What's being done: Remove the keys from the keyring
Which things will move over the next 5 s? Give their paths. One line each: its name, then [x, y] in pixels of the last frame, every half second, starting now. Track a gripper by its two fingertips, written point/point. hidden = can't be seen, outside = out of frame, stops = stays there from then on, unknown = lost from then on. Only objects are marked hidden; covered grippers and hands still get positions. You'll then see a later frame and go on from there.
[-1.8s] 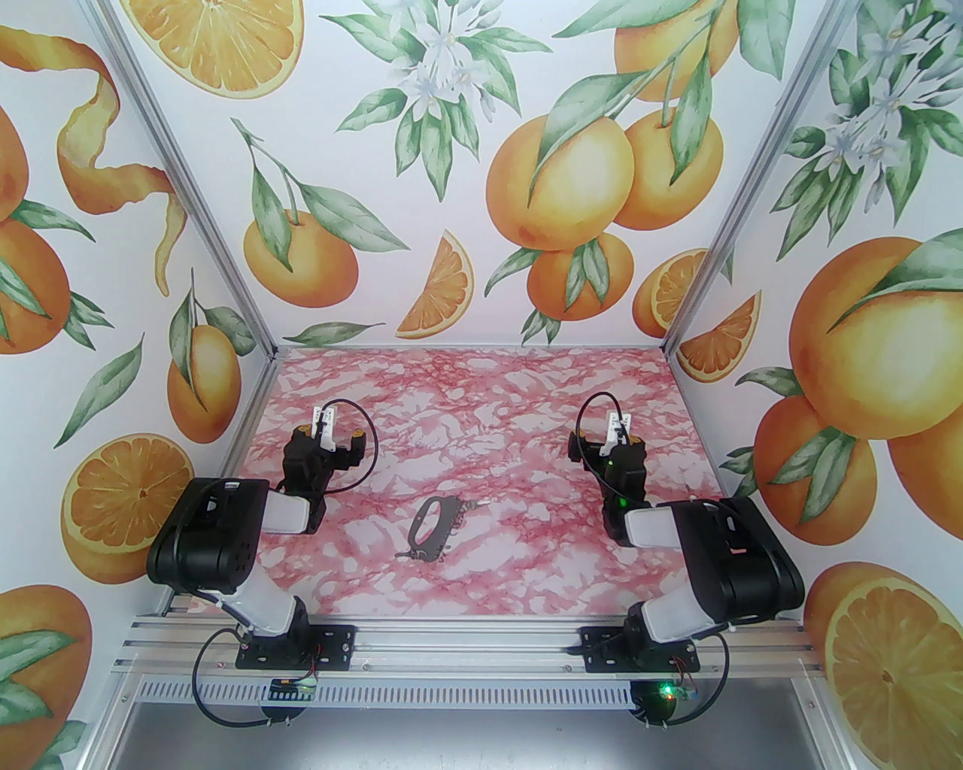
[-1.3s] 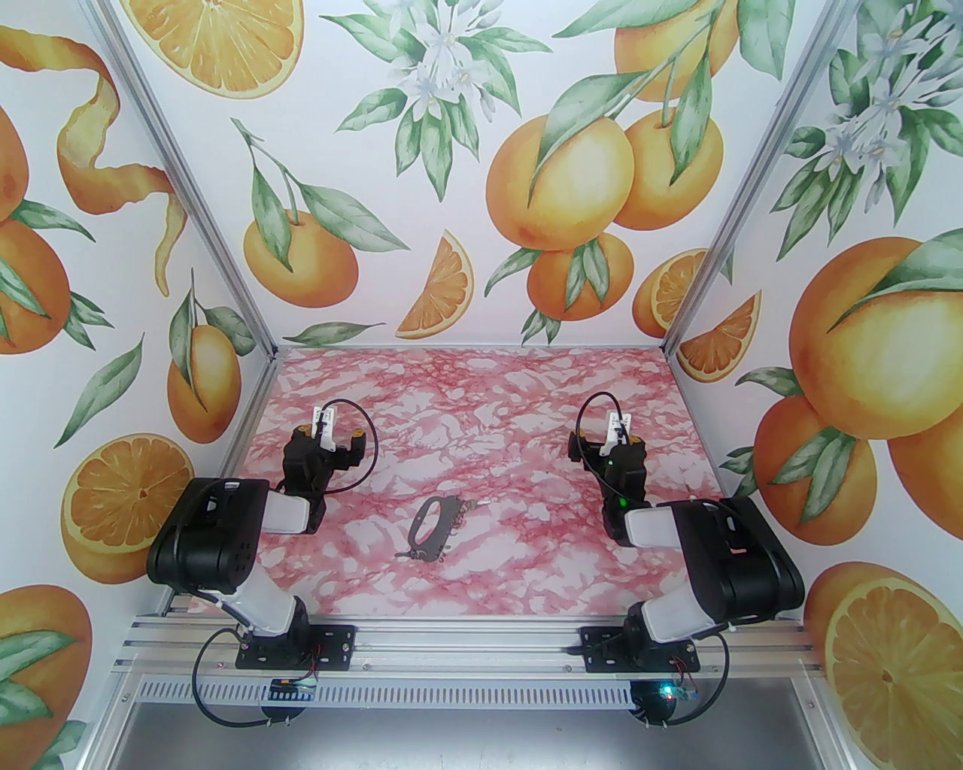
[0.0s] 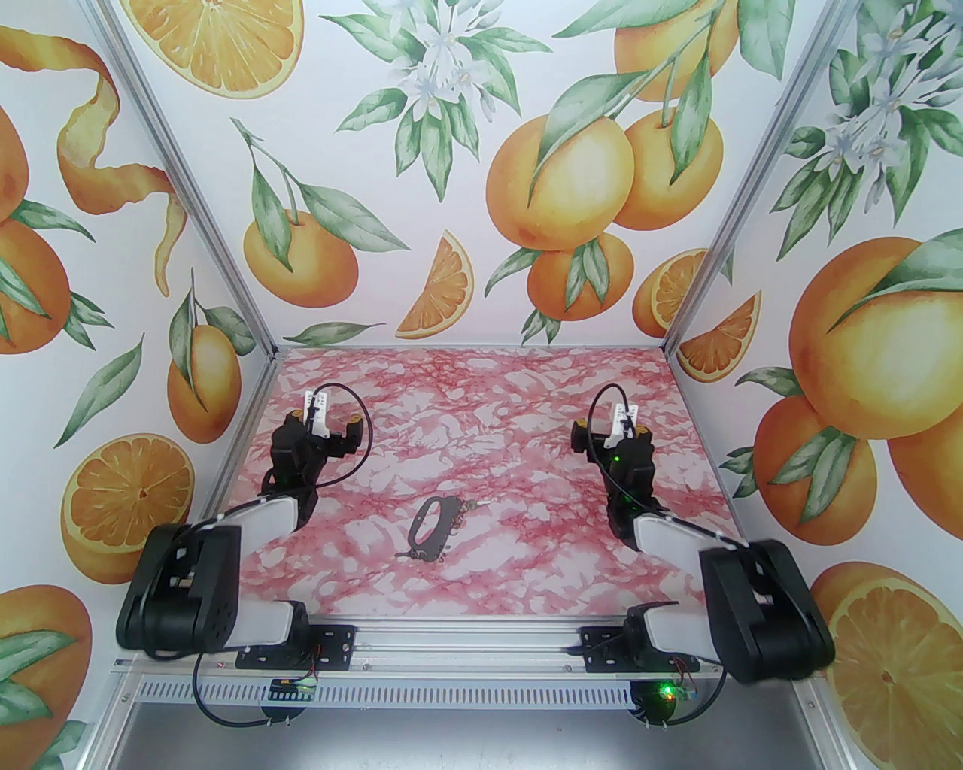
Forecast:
metal keyring plate with rings and keys: [435, 528] [435, 528] [435, 528] [435, 528] [435, 528] [435, 528] [433, 526] [430, 523] [428, 521] [430, 513] [442, 485]
left gripper: [299, 415]/[358, 420] [316, 419]/[375, 425] [334, 422]/[391, 430] [397, 465]/[444, 473] [435, 493]/[469, 500] [449, 503]/[474, 507] [453, 503]/[471, 507] [455, 503]/[468, 506] [457, 502]/[464, 504] [456, 496]/[462, 498] [445, 479]/[451, 481]
right gripper: [575, 426]/[635, 429] [554, 442]/[610, 441] [534, 458]/[584, 453] [509, 489]/[552, 478] [503, 500]/[545, 486] [509, 498]/[552, 486] [510, 497]/[554, 485] [511, 497]/[555, 485] [511, 496]/[555, 484] [508, 495]/[549, 482] [489, 497]/[520, 475]

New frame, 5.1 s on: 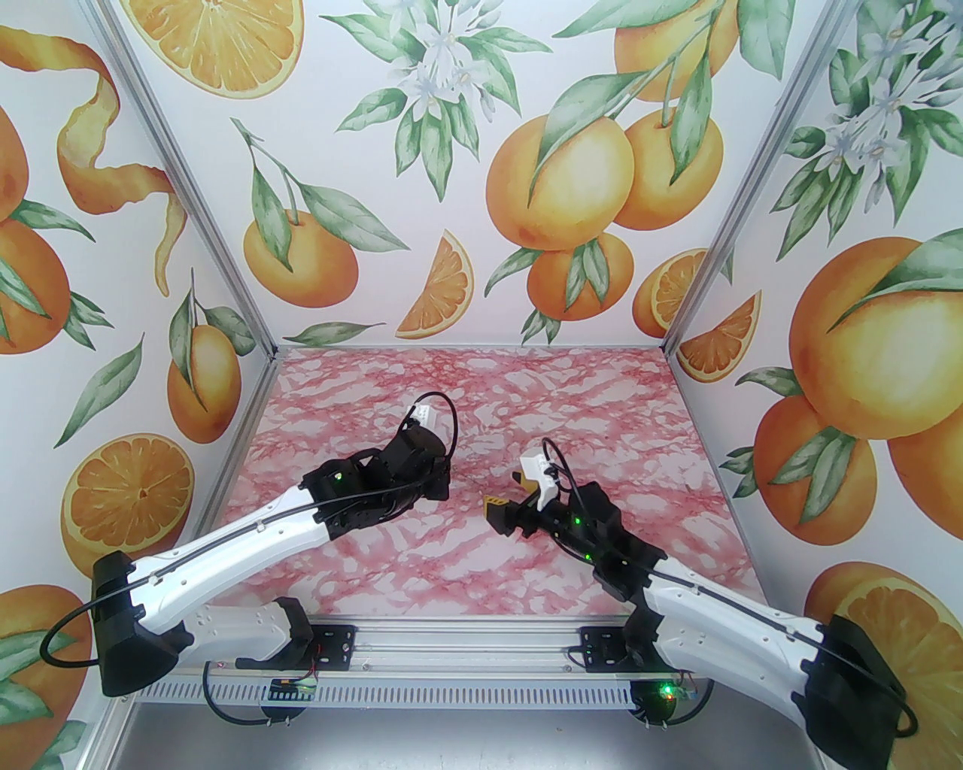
metal keyring plate with rings and keys: [445, 478] [458, 473] [464, 471] [465, 472] [466, 472] [467, 472] [470, 473] [470, 474] [467, 474] stops
left gripper: [442, 475]/[448, 477] [448, 466]/[453, 468] [452, 462]/[457, 465] [457, 462]/[461, 465] [459, 462]/[464, 465] [460, 462]/[465, 465] [460, 462]/[465, 465] [459, 461]/[463, 464] [455, 459]/[461, 463] [444, 451]/[454, 463] [433, 448]/[448, 468]
right gripper: [484, 498]/[513, 474] [473, 507]/[498, 479] [465, 506]/[488, 476] [460, 496]/[481, 468] [458, 488]/[476, 463] [459, 482]/[475, 463] [461, 477]/[473, 462] [465, 468]/[471, 458] [465, 459]/[468, 456] [456, 458]/[459, 455] [453, 459]/[456, 456]

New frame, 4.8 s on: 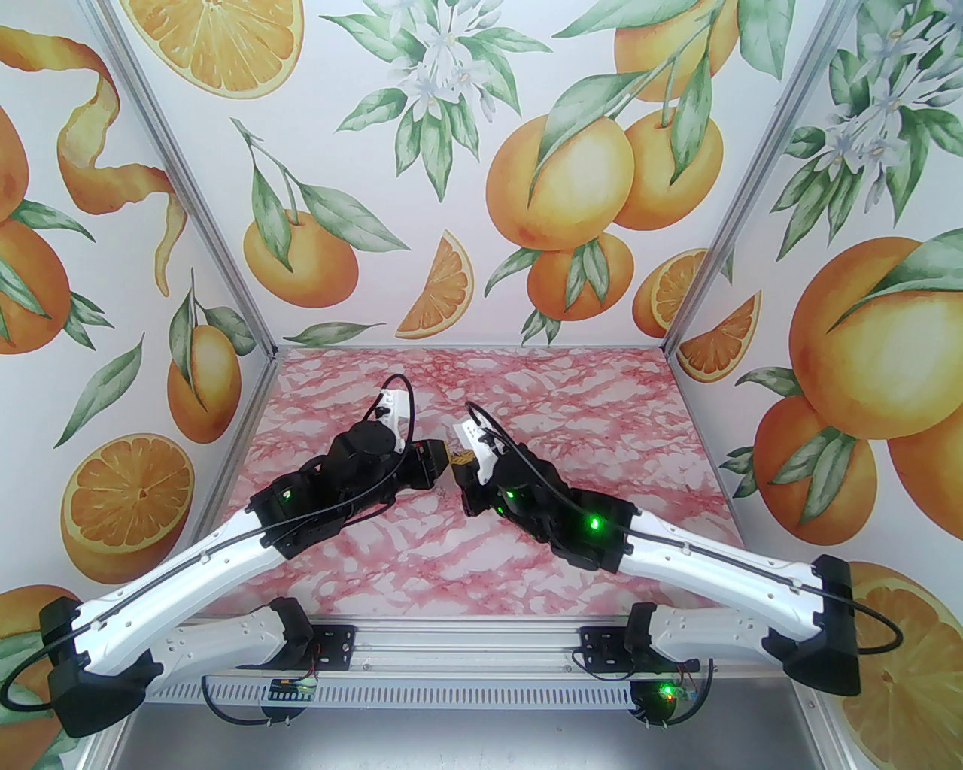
metal keyring plate with rings and keys: [463, 475] [464, 482] [465, 489] [467, 486] [470, 483] stops
left gripper: [438, 447]/[450, 463] [425, 451]/[444, 475] [412, 456]/[438, 487] [426, 453]/[447, 486] [440, 451]/[455, 484] [451, 451]/[462, 482] [459, 455]/[466, 479] [466, 458]/[470, 477] [473, 462]/[474, 474] [476, 463]/[477, 470] [476, 460]/[476, 465]
right gripper: [451, 457]/[454, 454] [455, 462]/[458, 459] [459, 468]/[462, 465] [462, 464]/[465, 461] [466, 461]/[469, 458] [468, 460]/[471, 457] [469, 462]/[472, 459] [470, 465]/[473, 462] [473, 466]/[476, 463] [475, 466]/[478, 463] [481, 467]/[486, 459]

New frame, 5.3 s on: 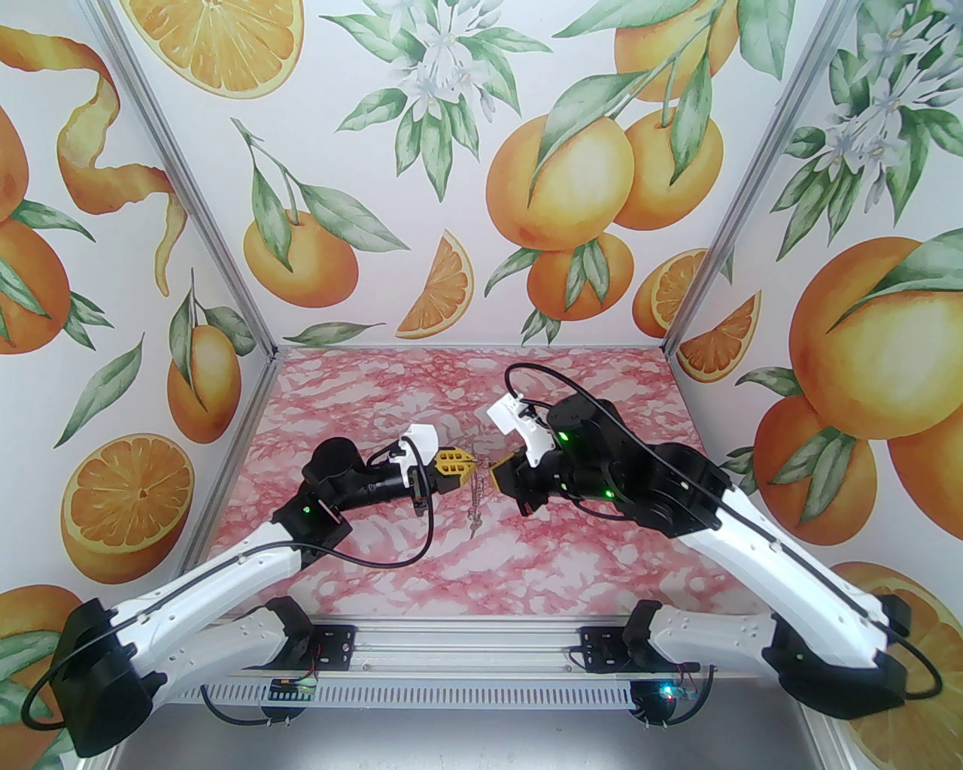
metal keyring plate with rings and keys: [477, 484] [482, 491] [480, 496] [480, 498] [483, 496] [477, 498] [479, 499] [487, 484] [484, 489] [494, 473] [491, 479]
left gripper: [476, 459]/[476, 463] [483, 468]/[483, 473] [478, 475]/[479, 479] [477, 479]/[479, 483] [481, 480]/[483, 484] [480, 478]/[481, 483] [477, 477]/[479, 483] [468, 459]/[466, 481] [474, 467]/[474, 488] stops
right gripper: [491, 469]/[500, 453] [489, 489]/[499, 465] [488, 497]/[492, 468] [484, 499]/[484, 471] [476, 490]/[477, 472] [480, 481]/[480, 475] [484, 477]/[484, 472] [495, 468]/[495, 463] stops

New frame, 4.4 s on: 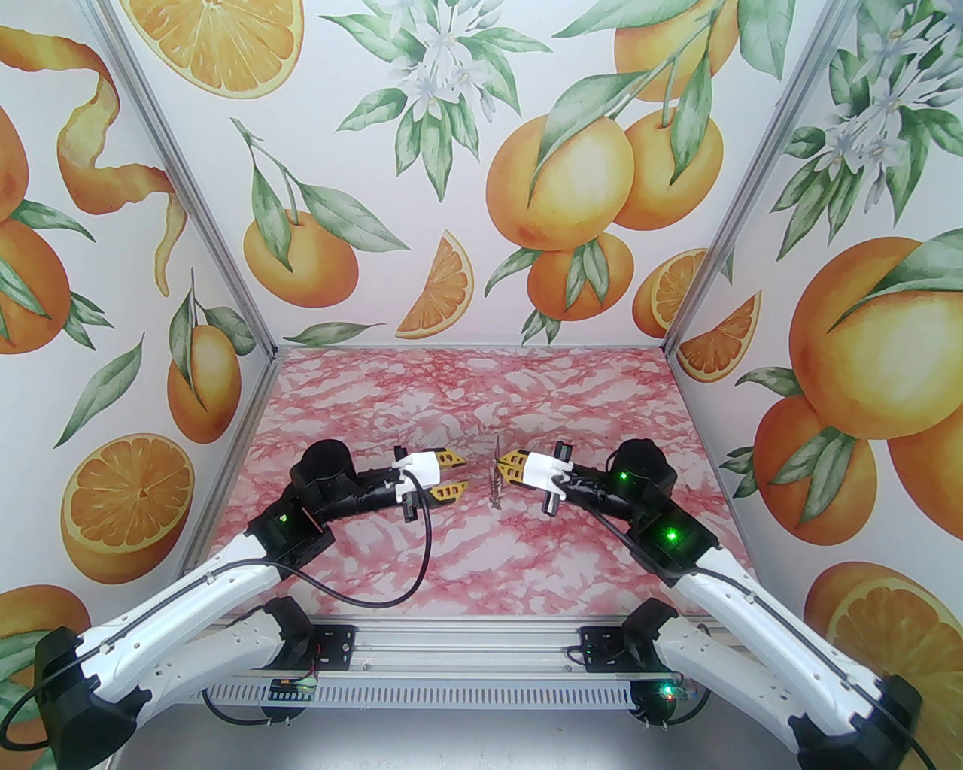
metal keyring plate with rings and keys: [495, 472] [492, 478] [489, 484] [486, 490] [488, 496] [489, 502] [484, 495] [487, 492] [490, 502] [480, 492] [480, 490]
left gripper: [466, 462]/[468, 484] [473, 465]/[474, 482] [480, 468]/[481, 479] [487, 471]/[487, 477] [489, 471]/[489, 477] [491, 472]/[491, 477] [489, 474]/[489, 478] [486, 471]/[486, 480] [472, 469]/[476, 497] [466, 466]/[472, 493] [472, 472]/[476, 490]
right gripper: [497, 465]/[497, 460] [494, 469]/[494, 464] [492, 473]/[492, 468] [489, 477]/[489, 472] [492, 480]/[493, 470] [495, 483]/[497, 468] [487, 484]/[491, 471] [484, 480]/[484, 475] stops

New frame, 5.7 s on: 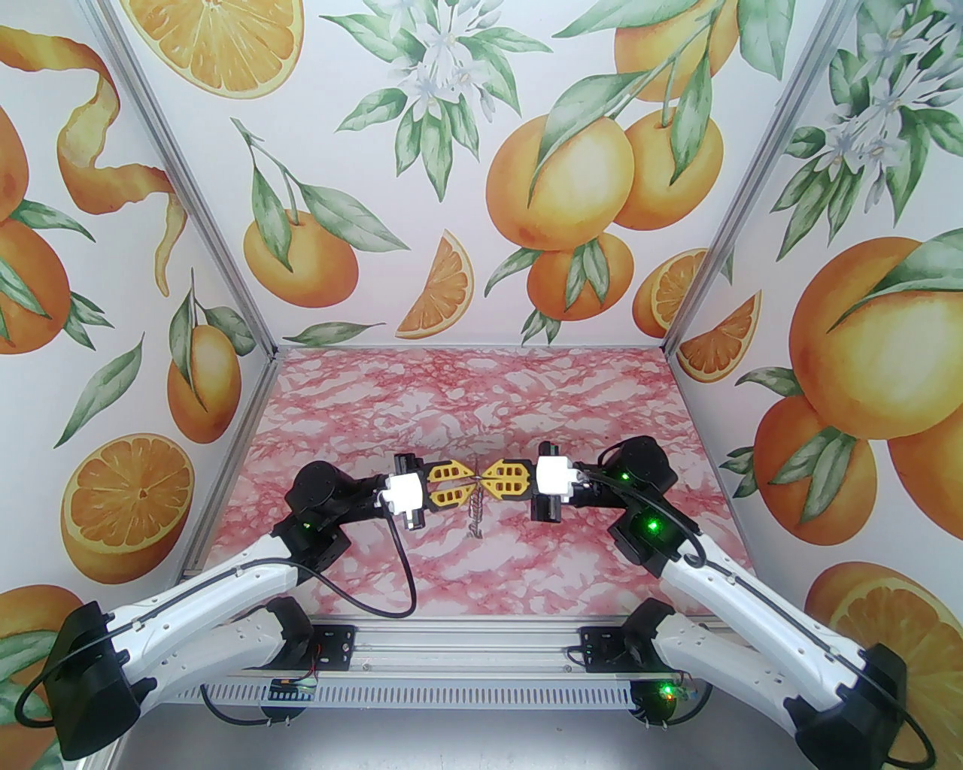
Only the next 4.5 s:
left gripper: [476, 474]/[477, 484] [478, 475]/[478, 480] [476, 471]/[476, 476] [479, 471]/[479, 475] [487, 473]/[487, 476] [489, 472]/[489, 475] stops
right gripper: [479, 480]/[479, 477] [479, 480]/[479, 477] [487, 490]/[490, 464] [487, 497]/[494, 458] [482, 500]/[491, 459] [481, 501]/[485, 463] [487, 507]/[490, 470] [492, 507]/[492, 474] [495, 508]/[495, 477] [479, 491]/[486, 461]

